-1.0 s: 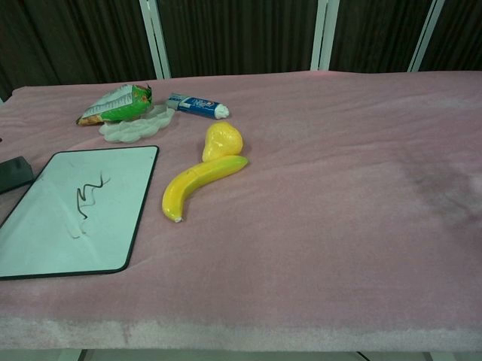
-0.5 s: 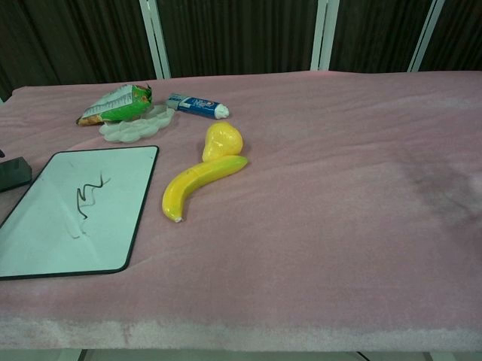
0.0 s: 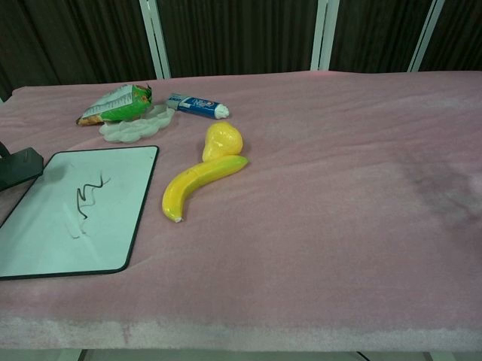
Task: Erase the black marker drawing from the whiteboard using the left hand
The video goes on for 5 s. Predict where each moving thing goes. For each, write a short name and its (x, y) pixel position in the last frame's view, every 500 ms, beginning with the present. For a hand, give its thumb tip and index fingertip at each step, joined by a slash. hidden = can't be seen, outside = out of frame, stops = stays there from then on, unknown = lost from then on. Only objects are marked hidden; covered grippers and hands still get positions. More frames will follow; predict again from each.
black whiteboard eraser: (12, 171) (36, 210) (47, 226) (61, 215) (64, 196) (65, 180) (72, 171) (87, 180) (72, 193) (19, 164) (10, 177)
five-fingered robot hand: (0, 190)/(11, 158) (31, 224)/(45, 193) (42, 241)/(58, 209) (57, 230)/(70, 199) (62, 212)/(71, 182) (65, 194)/(72, 166) (73, 186)/(78, 158) (86, 195)/(93, 166) (66, 209)/(79, 178) (5, 182)/(22, 150) (0, 192)/(9, 160)

